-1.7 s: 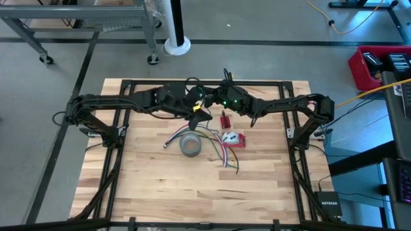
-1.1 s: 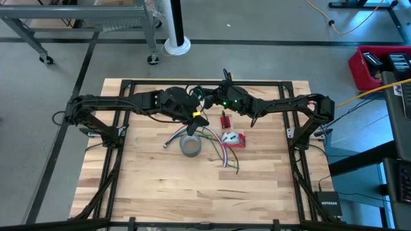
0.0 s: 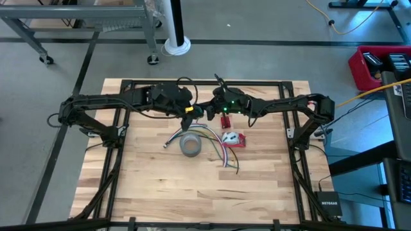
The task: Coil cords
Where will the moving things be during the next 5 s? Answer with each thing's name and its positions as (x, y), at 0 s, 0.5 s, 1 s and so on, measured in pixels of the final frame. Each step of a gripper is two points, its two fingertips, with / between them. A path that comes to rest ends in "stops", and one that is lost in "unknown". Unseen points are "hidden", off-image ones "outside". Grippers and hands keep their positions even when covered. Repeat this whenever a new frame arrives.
black spool with green cord: (195, 113) (196, 118) (194, 117) (193, 117) (194, 117) (192, 106) (195, 103) (196, 104) (196, 105) (196, 106) (197, 110)
robot's left gripper: (202, 114)/(202, 114) (194, 109)/(194, 109) (188, 111)/(188, 111) (182, 113)/(182, 113) (184, 121)/(184, 121) (189, 124)/(189, 124) (193, 122)/(193, 123) (193, 121)/(193, 122) (193, 123)/(194, 124) (193, 126)/(193, 128) (188, 125)/(189, 128)
robot's right gripper: (199, 105)/(199, 105) (199, 111)/(199, 111) (197, 110)/(197, 110) (196, 109)/(196, 108) (196, 111)/(196, 111) (196, 98)/(196, 98) (197, 91)/(198, 91) (198, 93)/(198, 93) stops

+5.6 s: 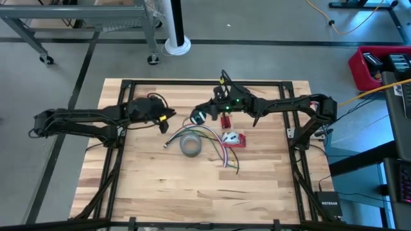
black spool with green cord: (198, 117) (199, 120) (200, 123) (200, 124) (200, 124) (200, 123) (200, 121) (200, 120) (195, 116) (188, 112) (182, 107)
robot's left gripper: (175, 112)/(176, 114) (185, 112)/(186, 114) (190, 113)/(191, 115) (191, 117)/(192, 119) (192, 117)/(192, 119) (196, 117)/(196, 119) (196, 118)/(196, 118) (195, 115)/(195, 115) (194, 112)/(194, 112) (190, 107)/(190, 107) (178, 103)/(178, 103)
robot's right gripper: (196, 106)/(196, 106) (196, 112)/(196, 111) (196, 114)/(196, 113) (196, 114)/(196, 113) (196, 114)/(196, 113) (196, 113)/(196, 113) (196, 113)/(196, 113) (196, 111)/(196, 111) (201, 101)/(201, 101) (209, 101)/(209, 101) (247, 105)/(247, 105)

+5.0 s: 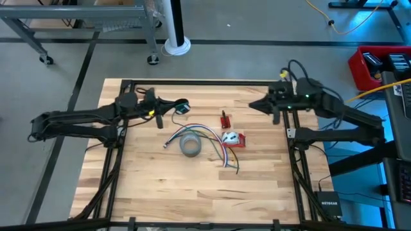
black spool with green cord: (182, 107) (175, 106) (179, 105) (180, 105) (180, 105) (190, 104) (195, 101) (195, 99) stops
robot's left gripper: (178, 103)/(178, 103) (169, 102)/(169, 102) (175, 101)/(175, 101) (175, 101)/(175, 101) (175, 102)/(175, 102) (185, 100)/(185, 100) (191, 98)/(191, 98) (190, 97)/(190, 97) stops
robot's right gripper: (247, 105)/(247, 105) (251, 116)/(251, 116) (246, 107)/(247, 107) (245, 109)/(245, 109) (243, 113)/(243, 113) (233, 110)/(233, 109) (206, 119)/(207, 118) (196, 124)/(196, 123) (195, 128)/(195, 126) (195, 127)/(195, 125) (194, 132)/(194, 129)

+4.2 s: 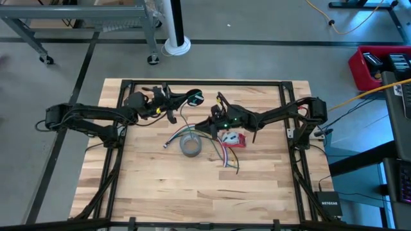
black spool with green cord: (195, 98) (194, 98) (194, 97) (197, 95) (200, 93) (199, 93) (196, 96) (193, 103) (191, 108) (189, 107) (188, 104)
robot's left gripper: (189, 95)/(189, 95) (188, 94)/(188, 94) (189, 94)/(189, 94) (188, 92)/(188, 92) (195, 90)/(195, 90) (195, 89)/(195, 89) (190, 92)/(190, 92) (187, 98)/(187, 98) (185, 104)/(185, 104) (183, 103)/(183, 103) (183, 100)/(183, 100)
robot's right gripper: (195, 127)/(195, 125) (195, 128)/(195, 126) (193, 131)/(194, 128) (193, 130)/(194, 128) (193, 130)/(194, 128) (194, 130)/(194, 130) (194, 130)/(194, 130) (201, 119)/(202, 119) (204, 109)/(204, 109) (202, 109)/(202, 109) (203, 113)/(203, 113)

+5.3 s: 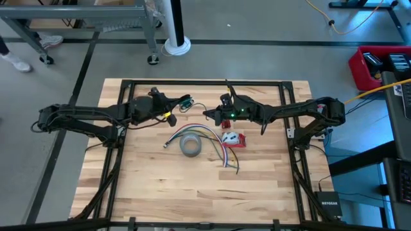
black spool with green cord: (187, 103) (187, 107) (189, 106) (187, 112) (193, 111) (198, 110) (207, 110) (207, 107) stops
robot's left gripper: (181, 100)/(181, 100) (181, 103)/(181, 103) (184, 104)/(184, 104) (182, 109)/(182, 109) (184, 111)/(184, 111) (193, 109)/(193, 109) (201, 110)/(201, 110) (203, 106)/(203, 106) stops

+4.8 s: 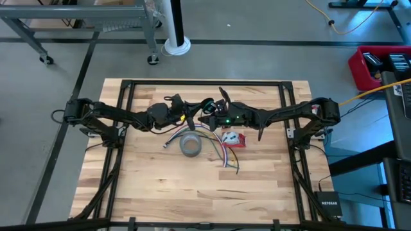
black spool with green cord: (208, 106) (205, 107) (201, 107) (202, 107) (202, 107) (200, 109) (196, 115) (193, 120) (196, 121) (197, 119) (198, 118)
robot's left gripper: (203, 104)/(203, 104) (197, 104)/(197, 104) (196, 105)/(196, 105) (196, 105)/(196, 105) (196, 104)/(196, 104) (194, 105)/(194, 105) (190, 113)/(190, 113) (188, 117)/(188, 117) (190, 120)/(190, 120) (193, 118)/(193, 118) (194, 117)/(194, 117)

